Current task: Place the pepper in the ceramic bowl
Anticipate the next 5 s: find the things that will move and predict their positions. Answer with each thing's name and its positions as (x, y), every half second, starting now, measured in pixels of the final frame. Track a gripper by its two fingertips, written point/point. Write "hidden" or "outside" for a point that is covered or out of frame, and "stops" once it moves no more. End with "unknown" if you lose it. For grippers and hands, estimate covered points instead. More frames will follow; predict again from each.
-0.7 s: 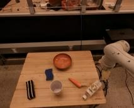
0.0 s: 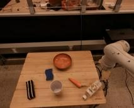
robot's right gripper: (103, 77)/(99, 62) (103, 77)/(99, 62) (103, 77)/(99, 62) (99, 76)/(96, 61) (96, 76)/(93, 61) (93, 75)/(91, 60) (91, 75)/(89, 61) (87, 77)/(86, 62) (84, 78)/(82, 64) (82, 79)/(80, 65) (80, 80)/(78, 66)

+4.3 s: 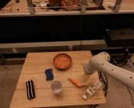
robot's right gripper: (83, 79)/(81, 65) (81, 80)/(78, 66) (79, 81)/(77, 66) (79, 81)/(76, 67) (79, 81)/(76, 67) (78, 82)/(75, 68) (78, 82)/(74, 68) (77, 82)/(74, 68) (77, 82)/(73, 68) (76, 83)/(72, 68) (75, 83)/(72, 69)

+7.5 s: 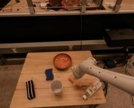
orange carrot-shaped pepper: (76, 83) (76, 83) (76, 83) (76, 83) (76, 83) (76, 83) (76, 83) (76, 82) (76, 81) (75, 80) (75, 76)
robot's right gripper: (73, 83)/(69, 69) (72, 83)/(68, 69) (72, 83)/(68, 69) (72, 83)/(67, 69) (73, 83)/(70, 70) (78, 84)/(76, 71) (78, 87)/(76, 73) (78, 85)/(77, 78) (77, 82)/(77, 80) (77, 79)/(77, 78) (76, 74)/(76, 73)

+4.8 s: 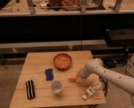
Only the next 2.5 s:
orange carrot-shaped pepper: (75, 79) (73, 73) (71, 69) (70, 68) (69, 67) (69, 67)
robot's right gripper: (77, 77)/(77, 76) (75, 71)/(75, 70) (72, 68)/(72, 67) (71, 66)/(71, 66) (70, 66)/(70, 65) (70, 65)/(70, 64)

